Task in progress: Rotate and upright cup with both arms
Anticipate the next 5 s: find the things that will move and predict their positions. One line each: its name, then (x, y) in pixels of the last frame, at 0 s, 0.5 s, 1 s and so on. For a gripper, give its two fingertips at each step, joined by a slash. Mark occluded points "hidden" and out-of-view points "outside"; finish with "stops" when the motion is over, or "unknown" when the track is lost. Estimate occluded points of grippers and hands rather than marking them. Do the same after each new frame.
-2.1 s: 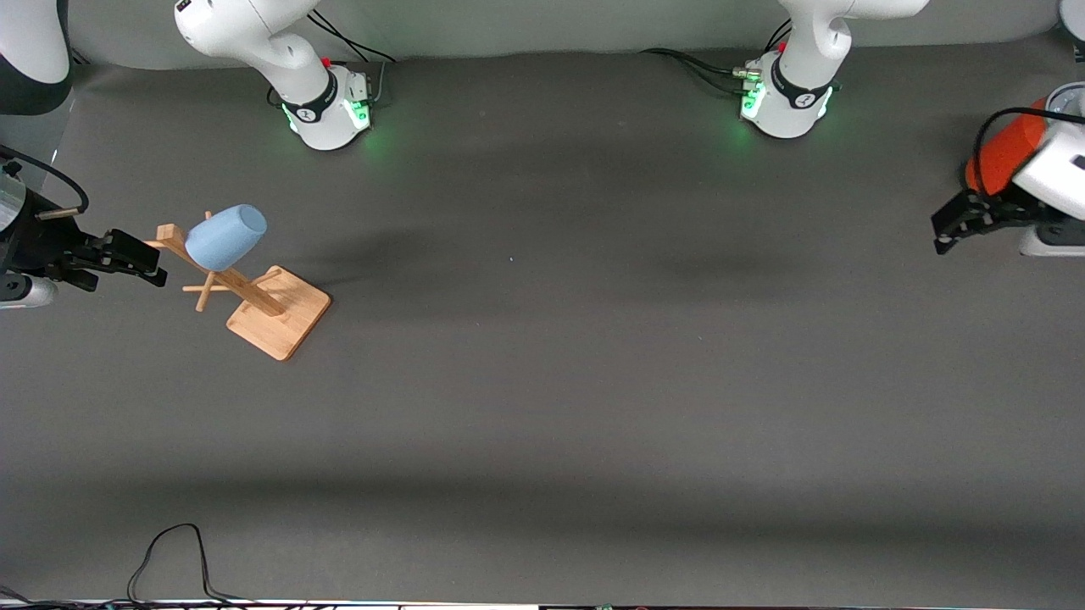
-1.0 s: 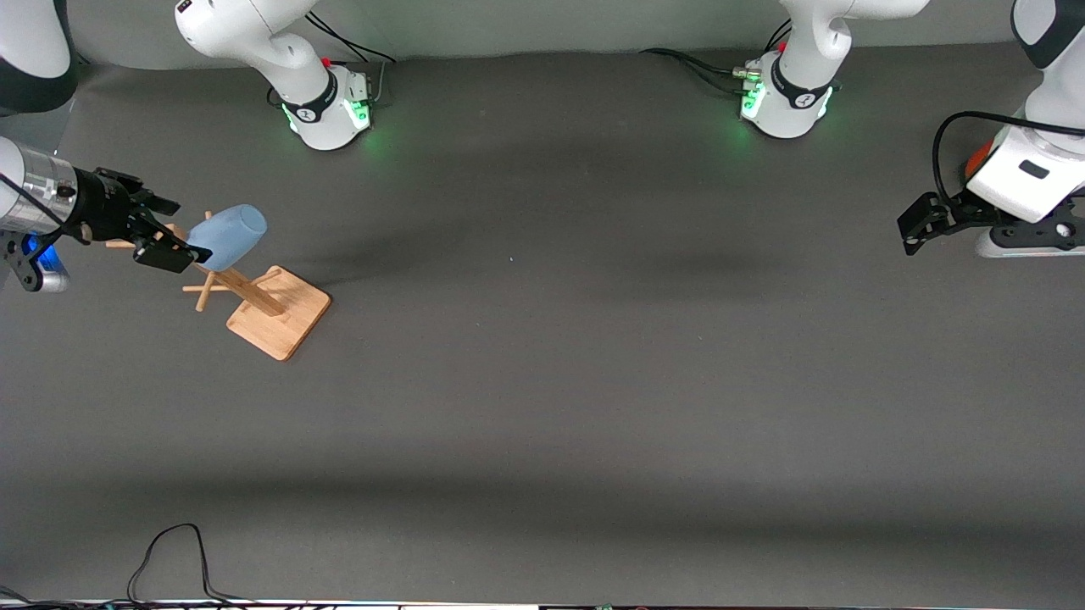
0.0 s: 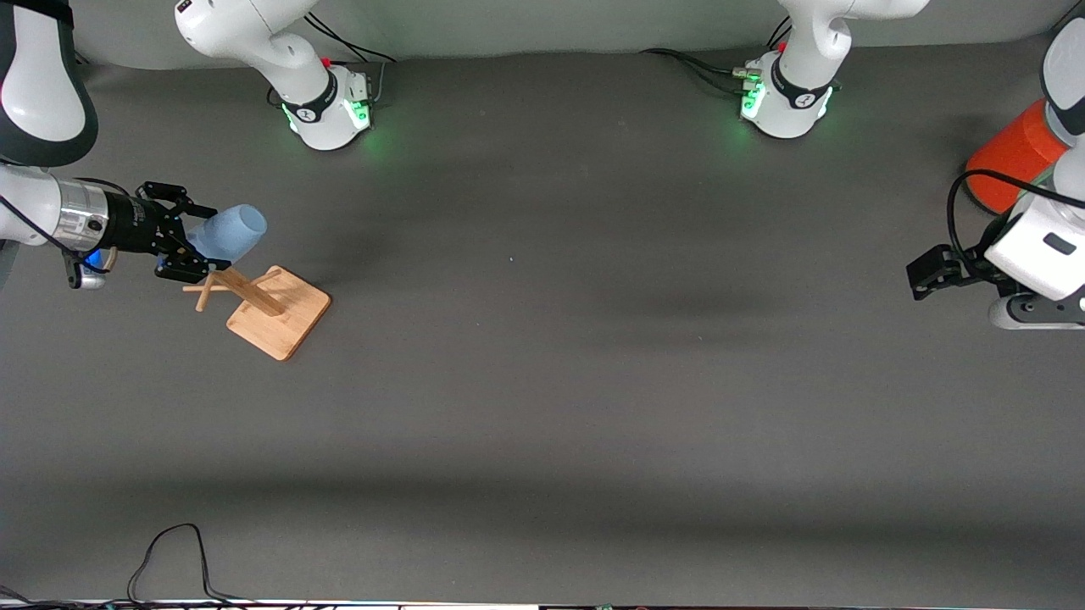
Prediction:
light blue cup: (225, 236) (230, 237) (267, 230) (324, 218) (445, 218) (555, 224) (555, 239) (554, 244) (554, 244) (554, 244) hidden
robot's left gripper: (918, 293)/(996, 291) (923, 294)/(1002, 293) (922, 294)/(1001, 293) (932, 291)/(976, 291) (942, 290)/(959, 290) (909, 286)/(982, 287) (864, 300)/(936, 301) (827, 307)/(896, 310) (774, 323)/(839, 324) (591, 321)/(644, 310) (530, 282)/(573, 269)
robot's right gripper: (215, 216)/(228, 264) (222, 220)/(233, 259) (228, 211)/(237, 252) (299, 195)/(308, 239) (469, 193)/(478, 233) (550, 207)/(558, 242) (553, 218)/(560, 250) (551, 218)/(562, 260) (419, 221)/(450, 267) (287, 215)/(338, 242) (188, 212)/(252, 216)

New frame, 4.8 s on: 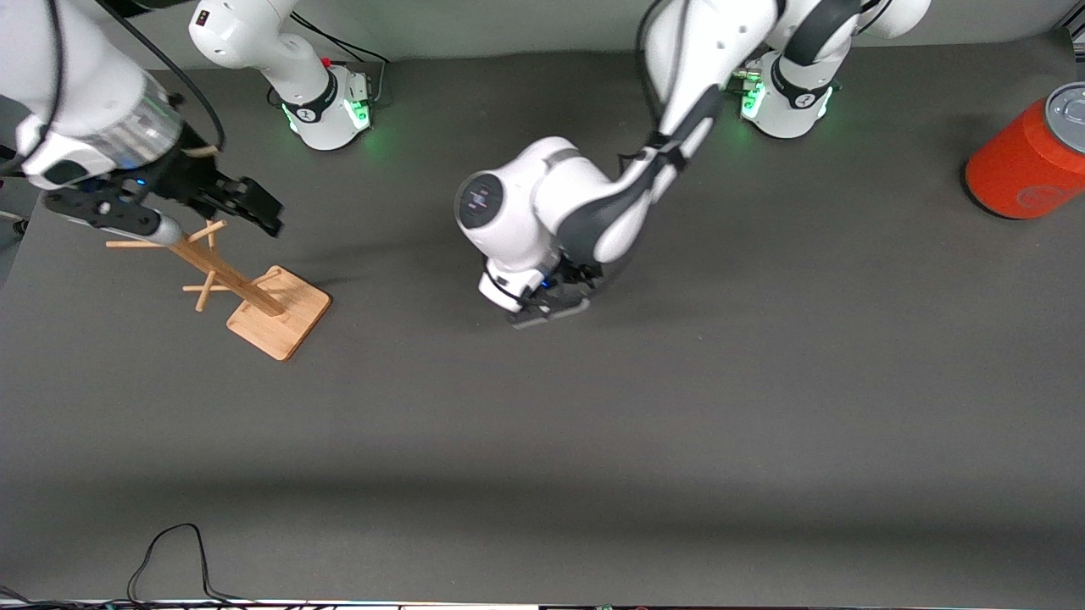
light blue cup: hidden (554, 244) (558, 243) (565, 243) (581, 271) (602, 319) (616, 354) (601, 336) (586, 319) (579, 308) (577, 303)
robot's left gripper: (544, 298)/(590, 284) (519, 266)/(559, 255) (536, 254)/(570, 251) (561, 254)/(571, 255) (579, 265)/(583, 266) (612, 312)/(616, 313) (637, 365)/(642, 365) (615, 318)/(620, 318) (600, 317)/(604, 317) (590, 313)/(595, 313) (571, 310)/(608, 307)
robot's right gripper: (215, 215)/(275, 229) (173, 216)/(236, 218) (170, 217)/(232, 219) (178, 229)/(237, 233) (172, 242)/(230, 250) (167, 244)/(225, 251) (161, 244)/(219, 250) (158, 242)/(217, 248) (162, 237)/(219, 243) stops

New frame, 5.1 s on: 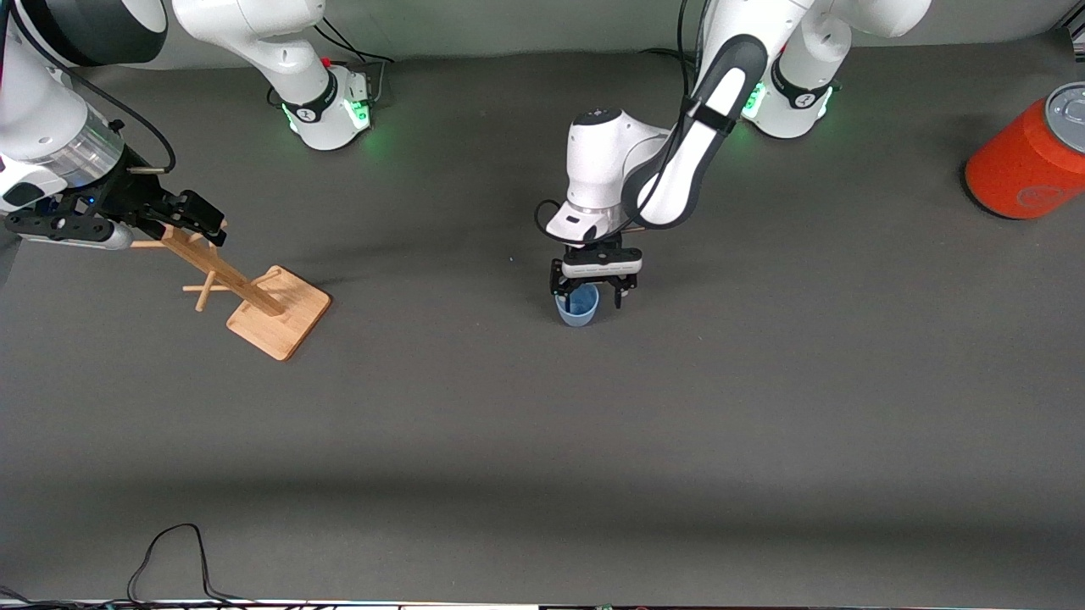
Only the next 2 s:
robot's left gripper: (569, 309)/(612, 306) (603, 337)/(652, 333) (679, 364)/(738, 366) (816, 348)/(886, 355) (886, 280)/(957, 281)

